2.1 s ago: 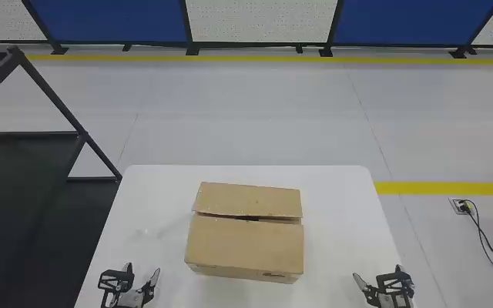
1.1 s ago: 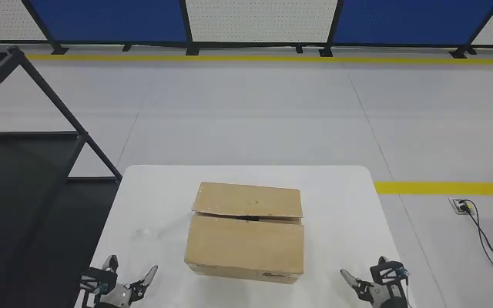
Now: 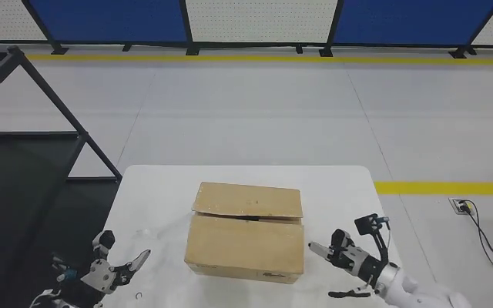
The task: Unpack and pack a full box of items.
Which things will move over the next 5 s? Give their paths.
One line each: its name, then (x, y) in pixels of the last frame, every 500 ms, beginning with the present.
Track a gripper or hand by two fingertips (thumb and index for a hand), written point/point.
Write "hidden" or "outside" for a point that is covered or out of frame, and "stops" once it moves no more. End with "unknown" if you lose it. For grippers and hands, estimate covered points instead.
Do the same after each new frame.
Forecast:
cardboard box: (245, 233) (245, 233) (245, 233) (245, 233) (245, 235) (244, 240) (243, 243) stops
robot's left gripper: (105, 232)/(151, 254) (129, 225)/(159, 251) (139, 220)/(163, 234) (149, 221)/(166, 231) stops
robot's right gripper: (309, 246)/(335, 235) (311, 238)/(323, 229) (306, 234)/(313, 228) (308, 243)/(301, 232) (319, 291)/(301, 257) outside/(298, 292) outside/(298, 306) outside/(287, 299) outside/(289, 301) outside/(298, 289) (290, 264)/(300, 251)

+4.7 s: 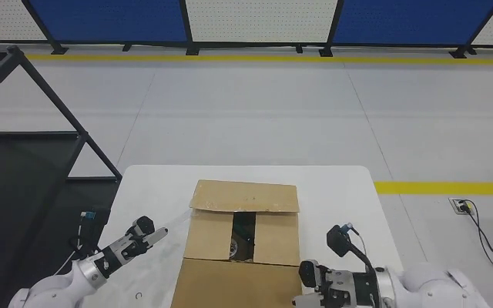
cardboard box: (241, 243) (241, 243) (241, 243) (241, 243) (241, 243) (241, 240) (241, 234) (241, 231) (241, 236) stops
robot's right gripper: (295, 306)/(301, 271) (290, 264)/(300, 251) (281, 208)/(292, 226) (279, 181)/(284, 201) (274, 171)/(283, 192) (275, 164)/(282, 185) (258, 146)/(270, 171) (261, 136)/(272, 163) (261, 142)/(274, 171) (257, 146)/(274, 174) (245, 143)/(258, 169)

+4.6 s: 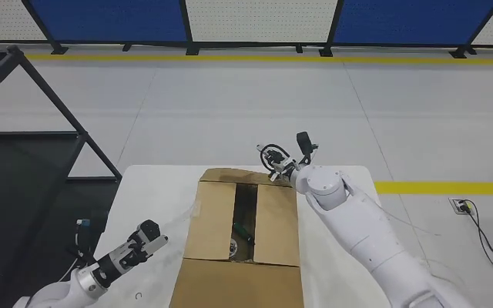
cardboard box: (241, 239) (241, 236) (241, 233) (241, 231) (241, 231) (239, 230) (234, 228) (232, 228) (232, 228) (234, 228) (236, 229)
robot's left gripper: (155, 225)/(166, 240) (147, 222)/(158, 236) (122, 231)/(133, 243) (133, 231)/(136, 250) (130, 234)/(132, 252) (120, 234)/(120, 253) (99, 237)/(97, 250) (101, 232)/(107, 245) (114, 235)/(137, 240) (124, 238)/(153, 242) (133, 244)/(164, 247)
robot's right gripper: (257, 144)/(273, 172) (241, 154)/(256, 178) (235, 195)/(257, 211) (217, 212)/(245, 225) (203, 210)/(229, 224) (178, 198)/(207, 209) (133, 206)/(171, 213) (132, 208)/(168, 218) (130, 213)/(165, 224) (129, 208)/(163, 214) (161, 205)/(187, 208)

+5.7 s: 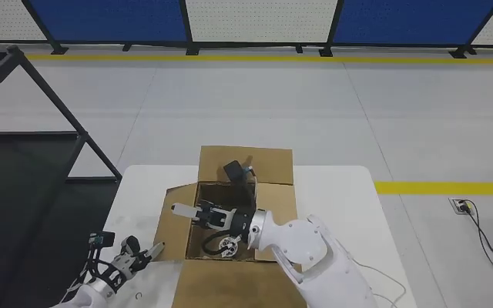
white VR headset: hidden hidden hidden hidden hidden hidden hidden hidden (46, 44) (62, 65) (79, 59)
human hand on the left: outside outside outside outside outside outside outside outside (22, 21)/(15, 28) (42, 39)/(34, 44) (64, 42)/(55, 44)
robot's left gripper: (133, 240)/(164, 245) (114, 232)/(143, 238) (93, 225)/(121, 234) (121, 221)/(117, 258) (133, 224)/(130, 261) (157, 227)/(150, 253) stops
robot's right gripper: (173, 208)/(197, 211) (177, 204)/(200, 208) (187, 202)/(207, 208) (223, 203)/(234, 207) (229, 206)/(239, 210) (264, 205)/(264, 210) stops

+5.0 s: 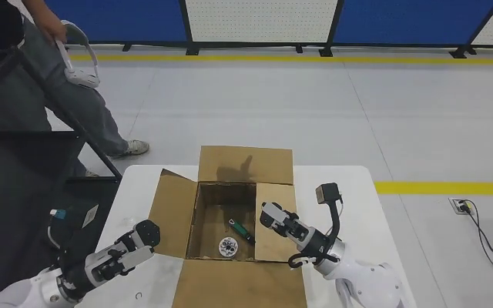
white VR headset: (79, 59) (133, 65) hidden hidden hidden hidden hidden hidden hidden hidden hidden
human hand on the left: (64, 42)/(55, 44) (127, 44)/(122, 49) outside outside outside outside outside outside outside outside outside
robot's left gripper: (157, 227)/(150, 253) (157, 227)/(150, 253) (176, 229)/(166, 250) (184, 224)/(175, 240) (216, 222)/(216, 230) (234, 222)/(244, 225) (242, 224)/(258, 226) (248, 220)/(268, 217) (254, 217)/(273, 214) (254, 217)/(273, 214) (258, 220)/(278, 218)
robot's right gripper: (264, 205)/(264, 210) (264, 205)/(264, 210) (290, 195)/(286, 199) (304, 194)/(299, 198) (338, 191)/(325, 196) (364, 192)/(351, 198) (365, 190)/(350, 198) (386, 184)/(366, 196) (388, 187)/(369, 200) (387, 188)/(369, 201) (386, 193)/(368, 206)

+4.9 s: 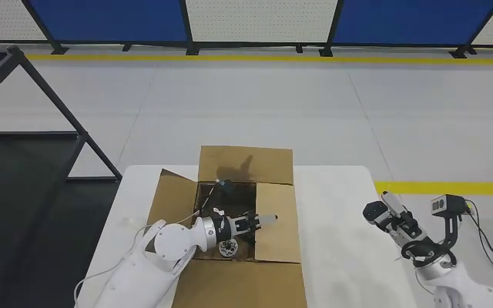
robot's left gripper: (256, 219)/(276, 217) (261, 217)/(281, 217) (265, 209)/(284, 213) (268, 208)/(288, 212) (268, 208)/(288, 212) (271, 206)/(294, 213) (273, 206)/(296, 214) (279, 202)/(305, 209) (289, 193)/(317, 201) (303, 192)/(332, 197) (306, 191)/(335, 195)
robot's right gripper: (386, 193)/(368, 205) (381, 198)/(365, 210) (387, 202)/(369, 212) (389, 203)/(371, 214) (389, 203)/(371, 214) (388, 203)/(370, 212) (387, 205)/(368, 214) (376, 213)/(359, 220) (389, 220)/(362, 226) (406, 226)/(370, 231) (394, 235)/(354, 238)

